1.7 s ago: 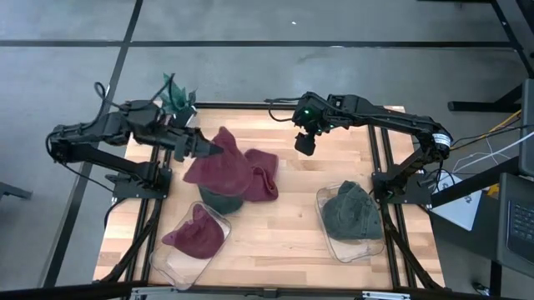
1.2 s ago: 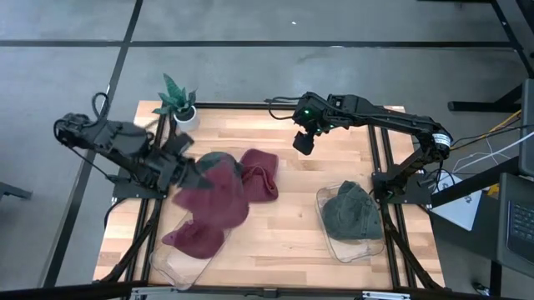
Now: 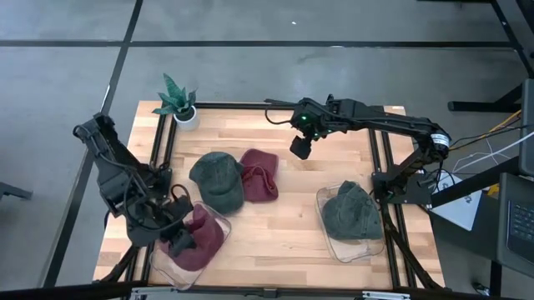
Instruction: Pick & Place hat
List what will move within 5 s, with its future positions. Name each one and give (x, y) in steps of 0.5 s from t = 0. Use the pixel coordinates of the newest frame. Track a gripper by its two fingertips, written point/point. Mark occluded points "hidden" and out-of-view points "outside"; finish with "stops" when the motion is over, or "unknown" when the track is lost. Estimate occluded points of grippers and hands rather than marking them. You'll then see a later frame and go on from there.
robot's left gripper: (196, 245)/(196, 246) (198, 229)/(198, 229) (204, 240)/(205, 240) (188, 231)/(189, 232) (183, 229)/(190, 235) (187, 209)/(196, 218) (196, 170)/(204, 181) (211, 158)/(214, 172) (214, 160)/(218, 173) (215, 158)/(219, 170) (215, 150)/(218, 161)
robot's right gripper: (294, 142)/(301, 130) (291, 147)/(297, 135) (291, 147)/(297, 135) (291, 147)/(297, 135) (291, 147)/(297, 135) (291, 147)/(297, 135) (283, 153)/(286, 140) (281, 158)/(284, 144) stops

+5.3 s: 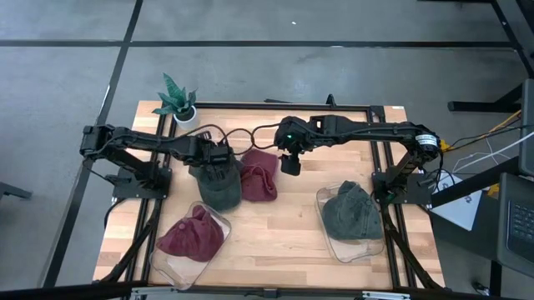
dark green cap: (217, 180) (220, 180) (224, 180) (243, 175) (241, 194) (247, 193) (251, 192) (264, 191) (292, 192) (321, 193) (329, 212)
robot's left gripper: (216, 153)/(218, 159) (220, 160)/(221, 162) (220, 174)/(220, 174) (238, 168)/(238, 169) (247, 182)/(247, 182) (247, 187)/(247, 188) (248, 186)/(248, 187) (248, 185)/(248, 188) (248, 184)/(248, 188) (252, 173)/(252, 180) (255, 164)/(254, 173)
robot's right gripper: (280, 158)/(282, 144) (280, 159)/(282, 145) (269, 168)/(271, 156) (253, 169)/(250, 154) (252, 178)/(247, 164) (250, 187)/(245, 174) (253, 184)/(253, 183) (266, 189)/(266, 189) (289, 183)/(289, 183) (310, 186)/(310, 186) (318, 197)/(318, 197)

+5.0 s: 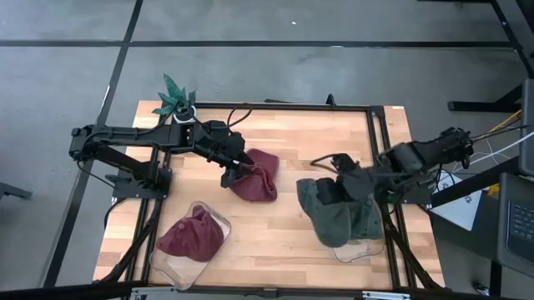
dark green cap: (329, 212) (345, 209) (343, 203) (343, 206) (344, 209) (349, 211) (351, 214) (348, 210) (347, 217) stops
robot's right gripper: (318, 197)/(318, 197) (339, 191)/(339, 191) (341, 179)/(342, 179) (337, 190)/(337, 190) (343, 197)/(343, 197) (356, 200)/(356, 200) (356, 199)/(357, 199) (352, 195)/(352, 195) (354, 206)/(355, 205) (354, 204)/(365, 202) (353, 196)/(365, 190)

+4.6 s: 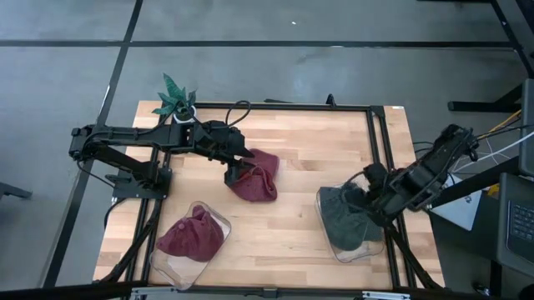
robot's right gripper: (353, 201)/(366, 198) (350, 194)/(362, 187) (344, 192)/(354, 183) (345, 196)/(353, 189) (348, 201)/(353, 196) (349, 198)/(350, 197) (361, 202)/(363, 201) (357, 212)/(358, 212) (356, 202)/(357, 202) (354, 209)/(356, 209) (363, 227)/(365, 227)

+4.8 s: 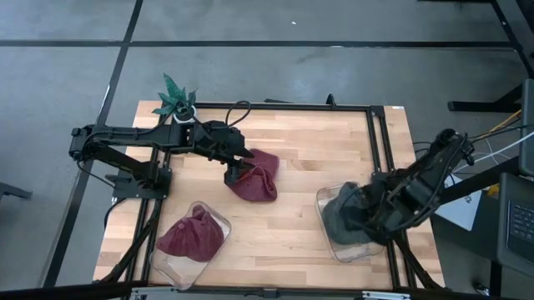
maroon cap: (192, 238) (192, 238) (192, 238) (192, 238) (192, 238) (194, 233) (197, 226) (200, 218) stops
maroon cap: (196, 234) (196, 234) (196, 234) (196, 234) (196, 234) (199, 230) (203, 223) (207, 216) stops
clear plastic container: (190, 245) (190, 245) (190, 245) (190, 245) (190, 245) (193, 240) (198, 232) (203, 224) stops
robot's left gripper: (255, 157)/(255, 166) (255, 157)/(255, 166) (254, 158)/(255, 166) (255, 164)/(254, 173) (252, 178)/(250, 187) (253, 198)/(250, 206) (258, 195)/(255, 204) (262, 189)/(260, 198) (263, 190)/(264, 198) (256, 190)/(259, 198) (254, 196)/(256, 204)
robot's right gripper: (360, 225)/(361, 225) (364, 219)/(366, 219) (364, 219)/(374, 218) (349, 201)/(364, 199) (317, 172)/(326, 164) (307, 149)/(317, 141) (307, 146)/(317, 137) stops

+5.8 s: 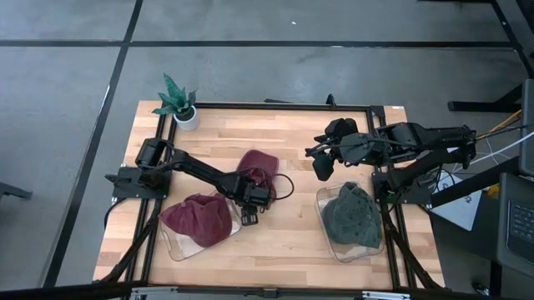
maroon cap: (256, 177) (256, 177) (260, 189) (269, 198) (278, 207) (248, 216) (222, 228) (209, 228) (204, 227) (202, 222) (201, 217)
robot's left gripper: (252, 198)/(253, 206) (253, 201)/(254, 202) (258, 211)/(258, 212) (265, 205)/(266, 206) (276, 202)/(276, 202) (246, 207)/(246, 207) (212, 229)/(211, 229) (203, 225)/(202, 226) (196, 227)/(196, 228) (193, 212)/(193, 213) (193, 209)/(193, 210)
robot's right gripper: (306, 149)/(315, 139) (307, 150)/(315, 139) (311, 146)/(320, 136) (311, 146)/(321, 135) (312, 146)/(321, 135) (314, 143)/(323, 133) (314, 143)/(323, 132) (307, 156)/(313, 143) (307, 156)/(313, 143) (307, 156)/(313, 143) (278, 177)/(281, 163)

